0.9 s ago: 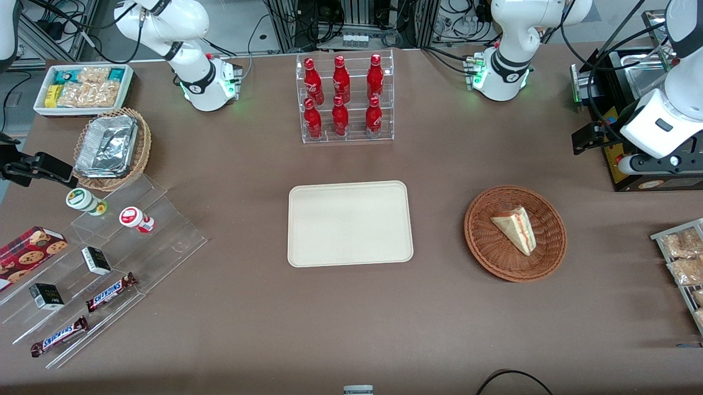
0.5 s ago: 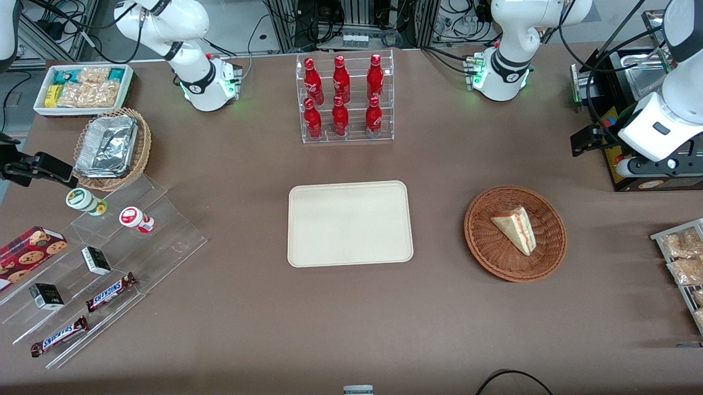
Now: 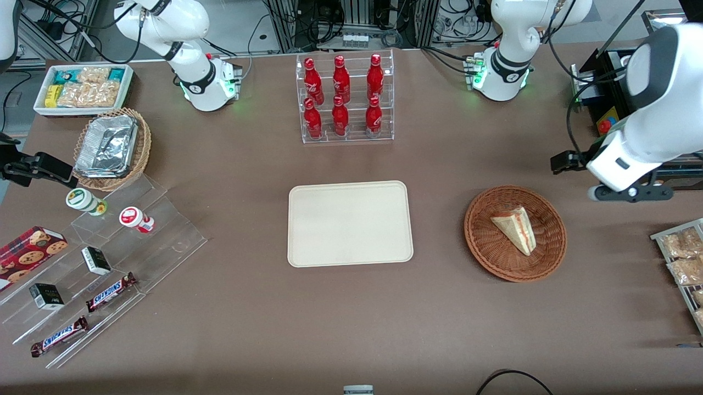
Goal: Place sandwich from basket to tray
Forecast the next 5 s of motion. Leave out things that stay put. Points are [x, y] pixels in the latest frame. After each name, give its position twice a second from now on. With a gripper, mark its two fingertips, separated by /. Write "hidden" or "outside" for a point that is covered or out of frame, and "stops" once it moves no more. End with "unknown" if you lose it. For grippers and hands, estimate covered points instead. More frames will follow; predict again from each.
triangular sandwich: [516, 229] [516, 229] [516, 229] [516, 229] [516, 229] [516, 229] [517, 229] [522, 228] [508, 227] [463, 227] [415, 225]
gripper: [556, 170]/[597, 169] [537, 186]/[573, 185] [525, 197]/[558, 192] [511, 211]/[538, 197] [506, 220]/[531, 205] [505, 225]/[527, 211] [511, 222]/[520, 216] [520, 218]/[524, 215] [508, 215]/[513, 213] [462, 209]/[467, 207] [408, 204]/[413, 204]

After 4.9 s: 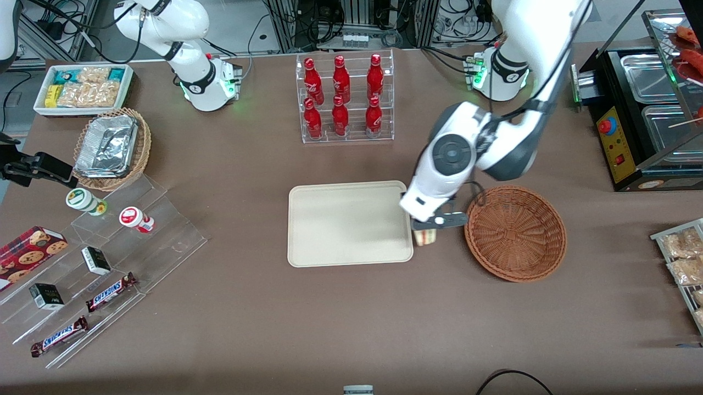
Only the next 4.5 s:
triangular sandwich: [423, 225] [389, 225] [364, 226] [355, 227] stops
gripper: [419, 204]/[425, 204] [377, 205]/[382, 205] [358, 207]/[363, 207] [350, 212]/[355, 212] [343, 218]/[358, 215] [339, 227]/[369, 222] [365, 227]/[398, 221] [426, 225]/[463, 224] [482, 203]/[519, 207] [522, 179]/[562, 185]

